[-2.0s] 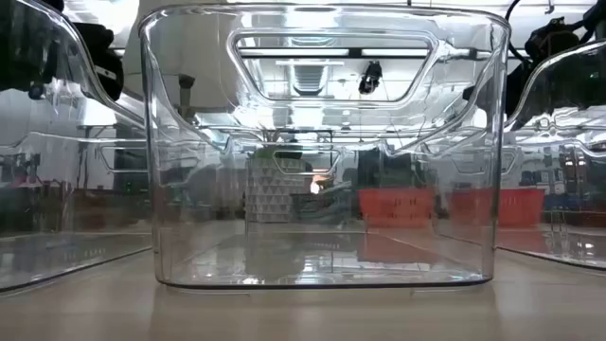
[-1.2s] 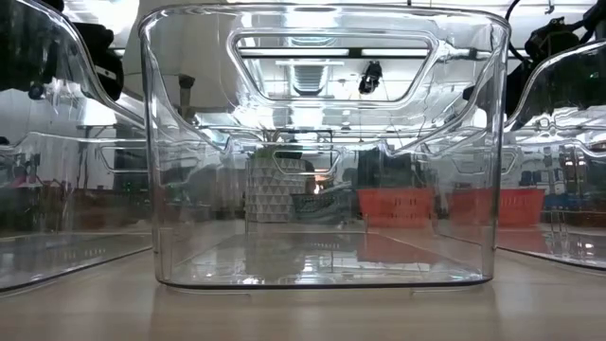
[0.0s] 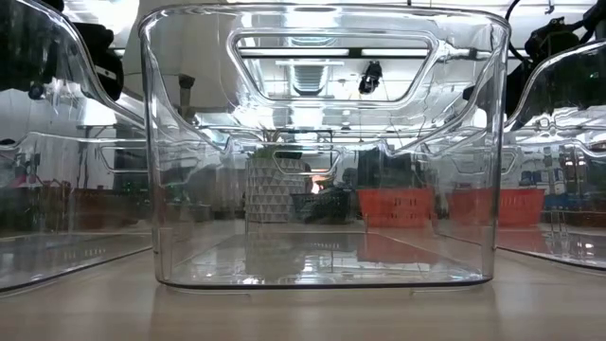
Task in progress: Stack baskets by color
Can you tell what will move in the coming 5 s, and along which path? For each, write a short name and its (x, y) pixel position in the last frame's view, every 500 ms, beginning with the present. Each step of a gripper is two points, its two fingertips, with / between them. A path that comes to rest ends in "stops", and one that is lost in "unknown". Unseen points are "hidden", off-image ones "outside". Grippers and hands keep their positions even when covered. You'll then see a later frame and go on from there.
robot's left gripper: (111, 44)/(107, 42) (111, 44)/(107, 42) outside outside outside outside outside stops
robot's right gripper: (464, 108)/(464, 108) (464, 108)/(464, 108) (465, 107)/(465, 107) (463, 60)/(463, 60) (447, 53)/(447, 53) (395, 47)/(395, 47) (359, 60)/(359, 60) (341, 68)/(344, 70) (332, 110)/(336, 109) (315, 161)/(320, 161) (315, 186)/(321, 184)

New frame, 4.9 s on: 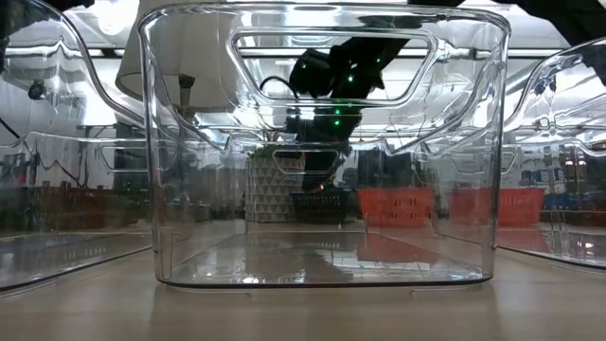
small black plastic basket: (320, 207) (320, 207) (320, 207) (320, 207) (323, 205) (329, 197) (343, 148) (417, 70) (523, 23) hidden hidden
robot's right gripper: (313, 182)/(319, 180) (317, 191)/(322, 188) (321, 191)/(324, 188) (318, 177)/(318, 172) (318, 194)/(319, 191) (325, 182)/(325, 182) (344, 119)/(344, 119) (425, 31)/(425, 31) outside outside outside

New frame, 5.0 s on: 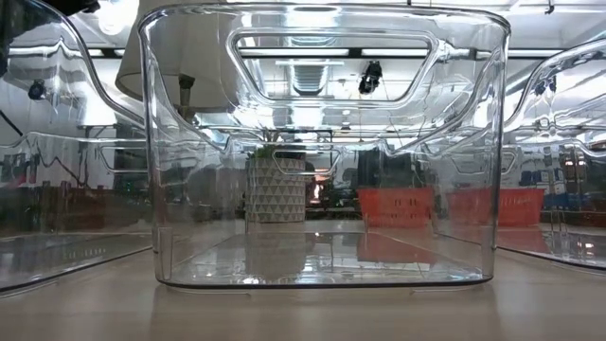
robot's right gripper: outside outside outside outside outside outside outside outside outside (495, 3)/(495, 3) outside

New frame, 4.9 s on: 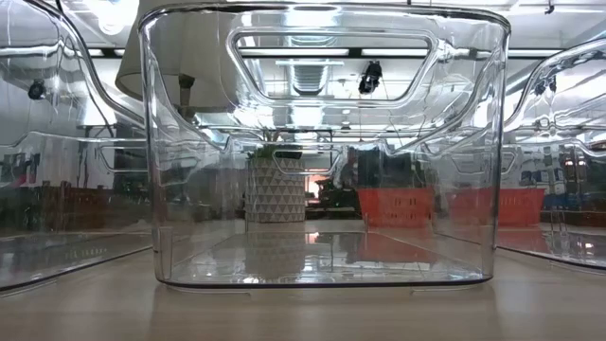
clear plastic bin with handles: (324, 148) (324, 148) (324, 148) (324, 148) (324, 148) (324, 148) (323, 149) (328, 135) (329, 108) (328, 94) (329, 68)
robot's left gripper: outside outside outside outside outside (359, 41)/outside (390, 77)/(410, 40) (404, 47)/(404, 47) (368, 5)/(368, 5) outside outside
robot's right gripper: outside (405, 7)/(405, 7) outside outside outside outside outside outside outside outside outside

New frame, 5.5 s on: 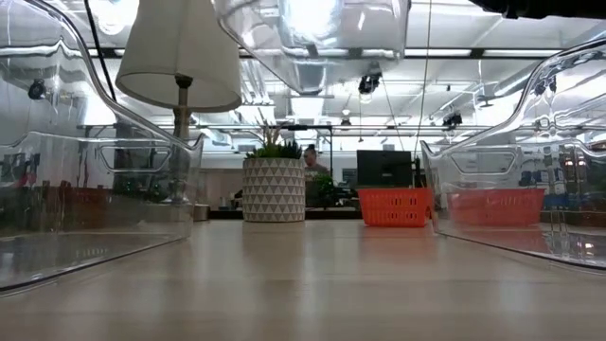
clear plastic bin with handles: (312, 24) (247, 16) (161, 38) (114, 58) (106, 73) (98, 87) (92, 98) (96, 101) (94, 106) (89, 113) (88, 118)
clear plastic bin with handles: (78, 152) (78, 152) (78, 152) (80, 152) (83, 152) (86, 152) (86, 152) (92, 154) (91, 156) stops
robot's right gripper: outside outside (446, 4)/(446, 4) (446, 4)/(446, 4) (446, 5)/(446, 5) (446, 5)/(446, 5) (446, 7)/(445, 7) stops

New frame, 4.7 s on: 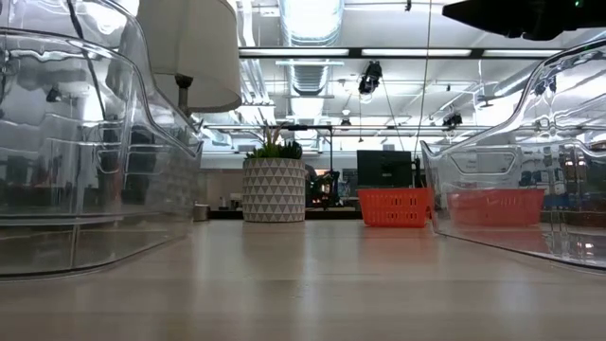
clear plastic bin with handles: (87, 116) (88, 119) (89, 122) (91, 123) (93, 123) stops
robot's left gripper: outside (150, 7)/(149, 7) (114, 80)/(114, 80) (145, 23)/(145, 23) (58, 93)/(58, 93) (70, 130)/(70, 130) (41, 102)/(41, 102) (26, 135)/(16, 134) (54, 170)/(36, 173) (49, 188)/(32, 194) (40, 195)/(39, 196)
robot's right gripper: (446, 11)/(446, 11) (447, 8)/(447, 8) (453, 2)/(453, 2) (452, 5)/(452, 5) (448, 17)/(448, 17) (448, 18)/(448, 18) (448, 18)/(448, 18) (448, 23)/(448, 23) (449, 30)/(449, 30) (449, 33)/(449, 33) (449, 35)/(449, 35)

